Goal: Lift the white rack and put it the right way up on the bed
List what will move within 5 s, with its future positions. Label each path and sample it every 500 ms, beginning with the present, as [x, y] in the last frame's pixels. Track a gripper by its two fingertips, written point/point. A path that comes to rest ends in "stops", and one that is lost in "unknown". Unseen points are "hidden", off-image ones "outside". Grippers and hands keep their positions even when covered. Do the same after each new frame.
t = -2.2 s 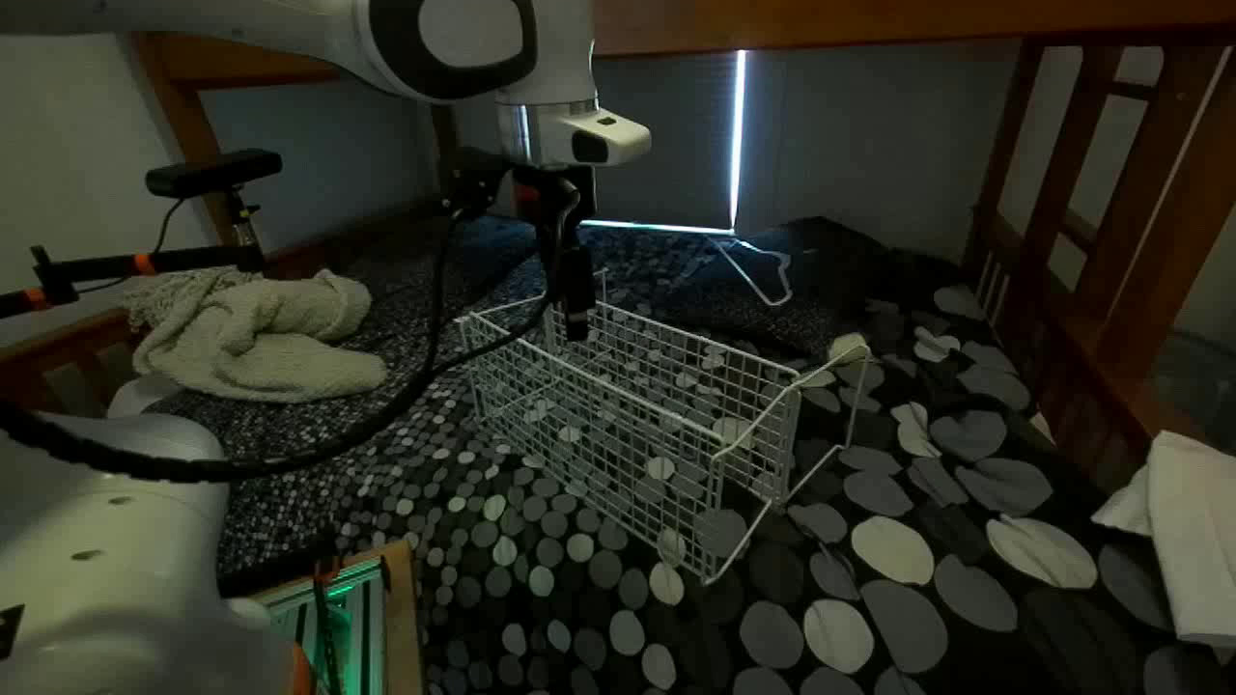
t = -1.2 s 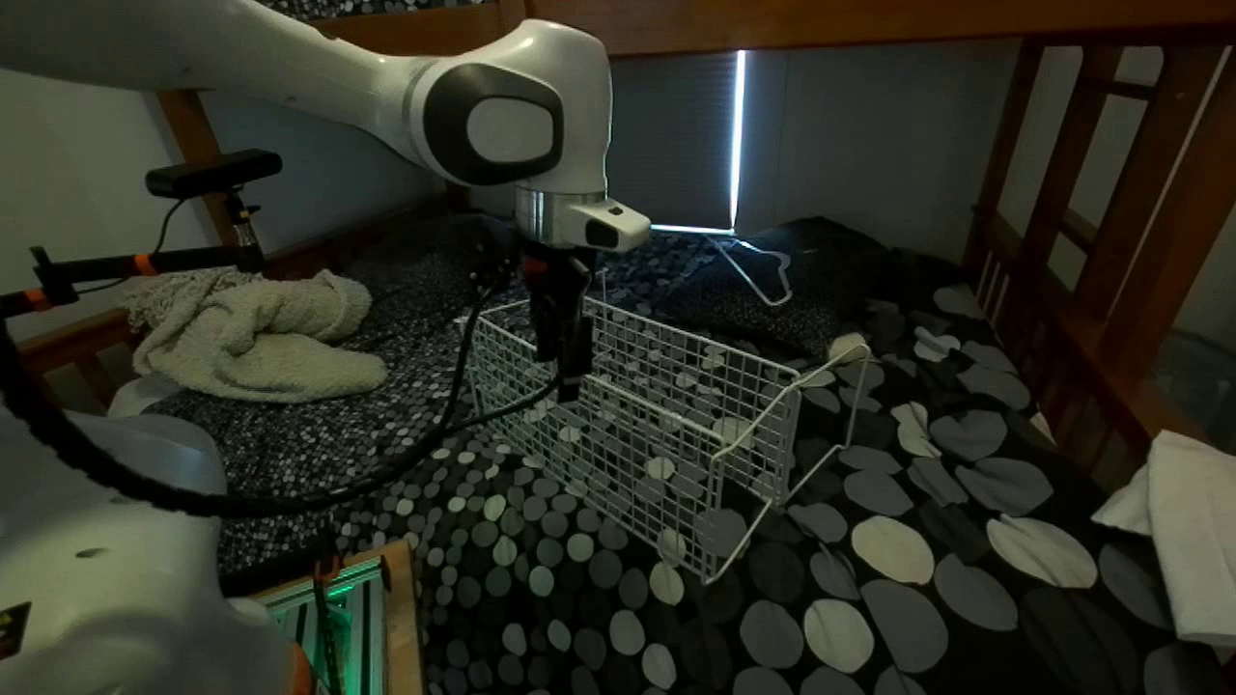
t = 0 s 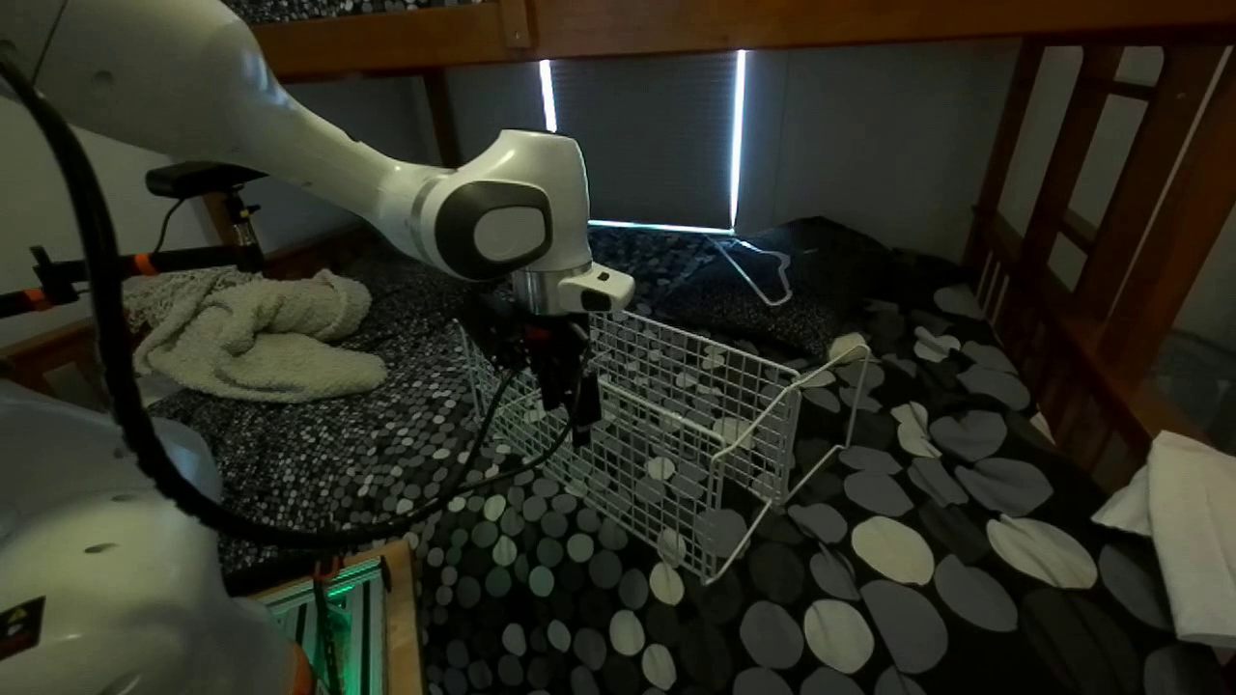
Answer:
white wire rack: [655, 413] [655, 413] [655, 413] [656, 413] [659, 412] [666, 408] [674, 404] [684, 396] [692, 389] stops
gripper: [583, 444]/[554, 412] [598, 446]/[565, 417] [600, 438]/[559, 417] [611, 426]/[569, 409] [616, 421]/[574, 404] [626, 410]/[583, 396] [657, 382]/[614, 373] [682, 367]/[638, 360] [699, 339]/[656, 334] stops

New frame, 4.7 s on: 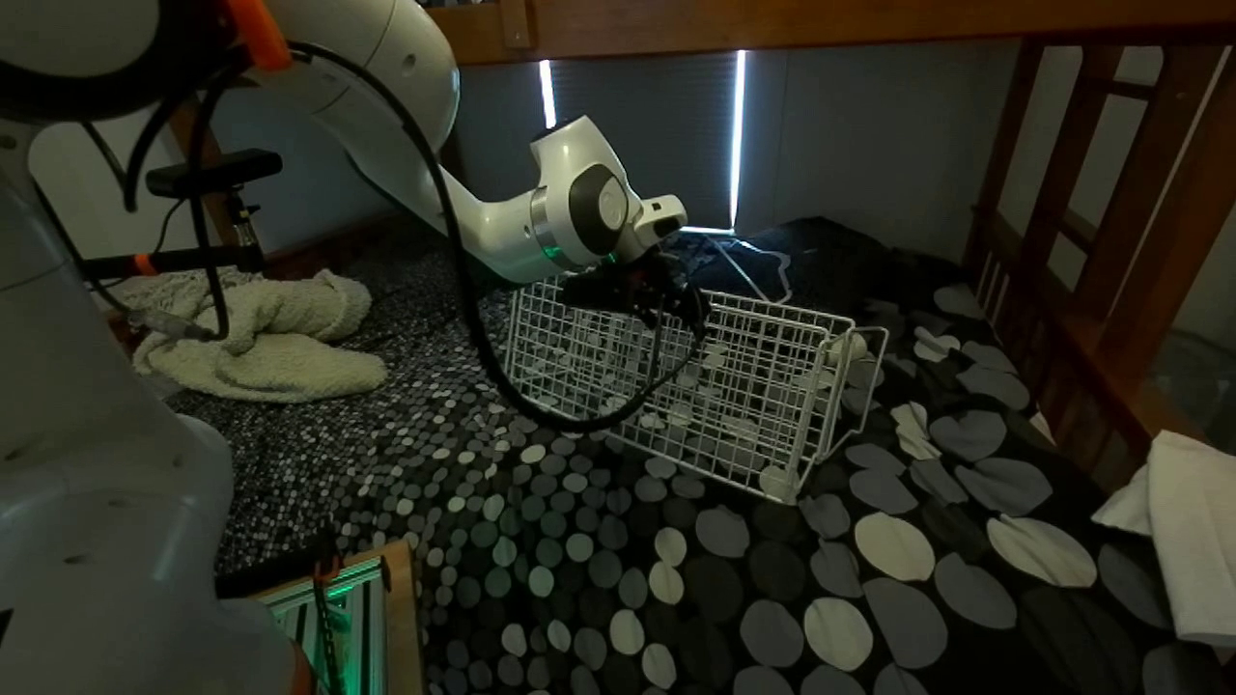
white wire rack: [695, 384] [699, 379] [704, 354] [709, 327] [713, 317] [716, 313] [719, 308] [721, 304] stops
gripper: [702, 337]/[658, 332] [708, 331]/[664, 326] [721, 304]/[678, 298] [740, 272]/[697, 268] [748, 256]/[705, 253] [754, 248]/[710, 245] [761, 234]/[718, 230] [763, 226]/[720, 222] [762, 218]/[720, 213] stops

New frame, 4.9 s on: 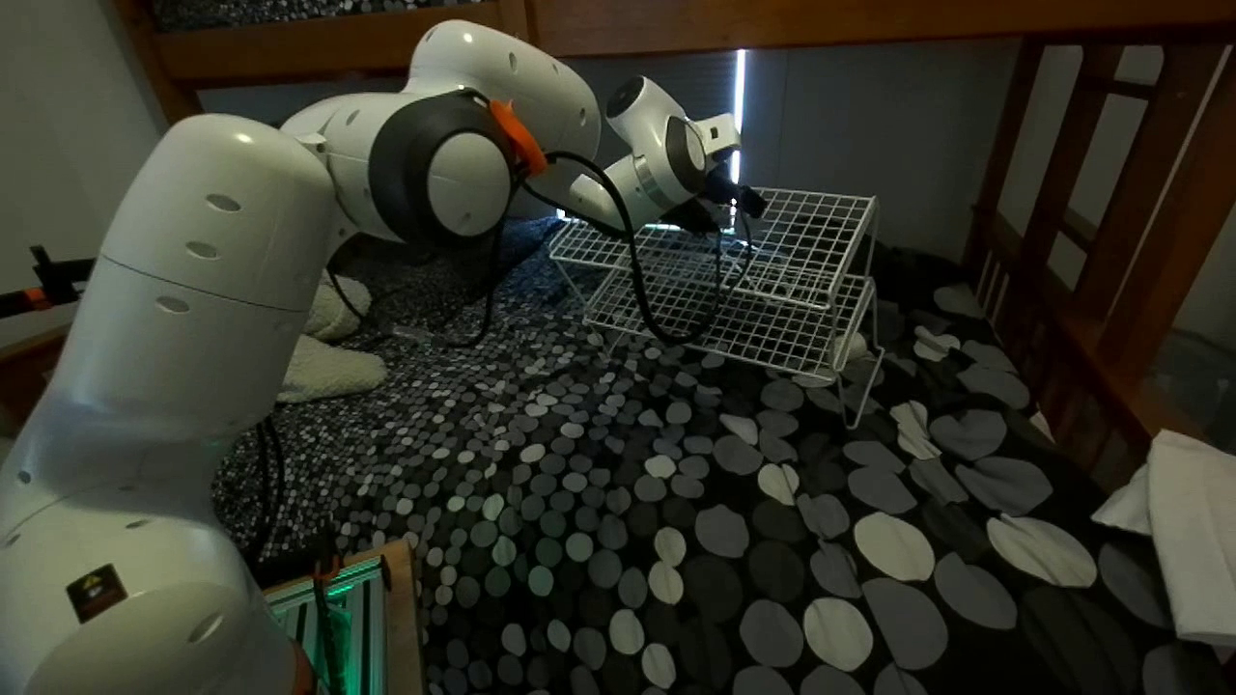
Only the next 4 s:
white wire rack: [722, 295] [719, 297] [715, 299] [717, 303] [740, 309] [757, 305] [749, 309] stops
gripper: [760, 217]/[725, 206] [757, 214]/[724, 203] [742, 211]/[717, 200] [723, 207]/[708, 195] [764, 160]/[744, 149] [769, 151]/[747, 140] [747, 163]/[722, 156] [719, 155]/[687, 153] [701, 156]/[663, 155]

